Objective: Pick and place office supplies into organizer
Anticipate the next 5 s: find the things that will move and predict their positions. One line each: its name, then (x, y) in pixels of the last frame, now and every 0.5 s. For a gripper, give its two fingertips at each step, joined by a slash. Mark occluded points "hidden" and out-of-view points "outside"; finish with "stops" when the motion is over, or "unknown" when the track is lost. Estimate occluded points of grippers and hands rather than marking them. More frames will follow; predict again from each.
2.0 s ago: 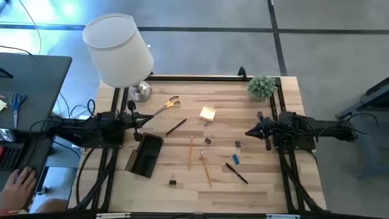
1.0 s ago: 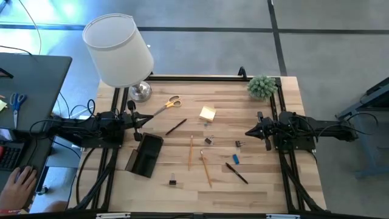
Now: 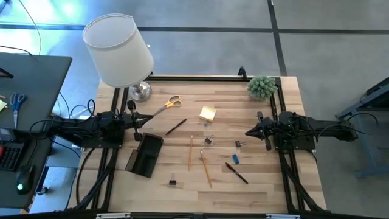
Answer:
robot's right gripper: (245, 134)/(245, 134) (245, 134)/(245, 134) (245, 134)/(245, 134) (245, 134)/(245, 134) (245, 134)/(245, 134) (245, 134)/(245, 134) (245, 134)/(245, 134) (244, 133)/(244, 133) (244, 133)/(244, 133) (244, 130)/(244, 130) (245, 126)/(245, 126)

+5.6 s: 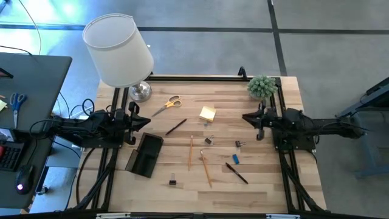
black binder clip: (239, 144) (239, 144) (239, 144) (239, 144) (239, 144) (239, 144) (239, 144) (239, 144) (238, 144) (230, 140) (213, 137)
robot's left gripper: (151, 121)/(151, 121) (153, 121)/(153, 126) (152, 123)/(151, 128) (156, 123)/(155, 129) (159, 125)/(158, 131) (159, 125)/(158, 131) (159, 126)/(158, 131) (159, 126)/(158, 131) (159, 126)/(158, 131) (159, 125)/(158, 130) (158, 122)/(157, 128)
robot's right gripper: (241, 117)/(241, 116) (234, 132)/(234, 126) (233, 137)/(233, 130) (236, 144)/(237, 137) (240, 149)/(241, 140) (238, 148)/(239, 140) (237, 148)/(237, 139) (237, 148)/(237, 139) (237, 146)/(237, 140) (227, 143)/(228, 137) (210, 141)/(211, 135)

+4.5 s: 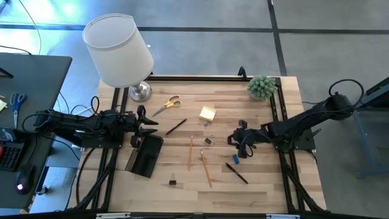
black binder clip: (230, 140) (213, 137) (178, 149) (154, 158) (146, 161) (148, 162) (149, 163) stops
robot's left gripper: (159, 125)/(158, 130) (158, 122)/(157, 128) (158, 120)/(157, 126) (153, 118)/(152, 124) stops
robot's right gripper: (227, 143)/(228, 137) (210, 141)/(211, 135) (175, 153)/(175, 147) (150, 163)/(149, 156) (144, 165)/(143, 158) (145, 168)/(143, 161) (144, 167)/(143, 160) (145, 168)/(143, 158) (161, 158)/(161, 149) (186, 142)/(187, 135) (198, 137)/(200, 129)

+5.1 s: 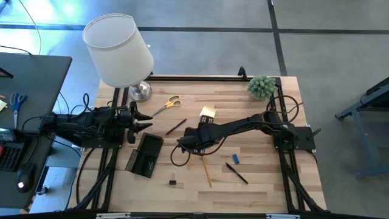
robot's right gripper: (199, 136)/(202, 129) (210, 144)/(210, 137) (207, 146)/(201, 139) (212, 144)/(205, 137) (211, 144)/(205, 138) (210, 145)/(206, 141) (174, 154)/(172, 148) (149, 162)/(147, 155) (145, 164)/(143, 158) stops

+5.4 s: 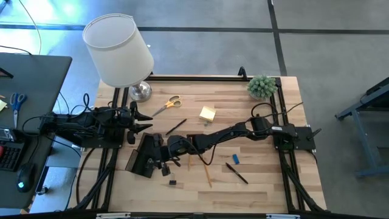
robot's right gripper: (145, 165)/(143, 154) (159, 166)/(157, 157) (165, 168)/(163, 160) (166, 166)/(165, 162) (167, 165)/(167, 164) (165, 163)/(165, 163) (163, 160)/(162, 154) (161, 161)/(161, 154) (162, 162)/(162, 159) (163, 165)/(162, 163) (149, 161)/(149, 159)

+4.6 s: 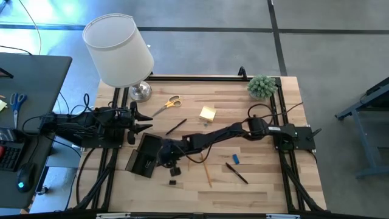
robot's left gripper: (153, 120)/(153, 125) (153, 120)/(153, 125) (153, 120)/(153, 125) (153, 120)/(153, 125) (153, 120)/(153, 125) (153, 122)/(152, 128) (153, 125)/(152, 130) (158, 135)/(157, 138) (164, 147)/(163, 150) (175, 163)/(170, 170) (174, 171)/(166, 176)
robot's right gripper: (160, 165)/(159, 163) (148, 160)/(148, 157) (148, 161)/(148, 157) (152, 163)/(152, 155) (168, 180)/(164, 173) (167, 176)/(164, 171) (184, 156)/(183, 152) (199, 149)/(198, 147) (206, 146)/(206, 144) (206, 145)/(206, 143) (207, 148)/(206, 145)

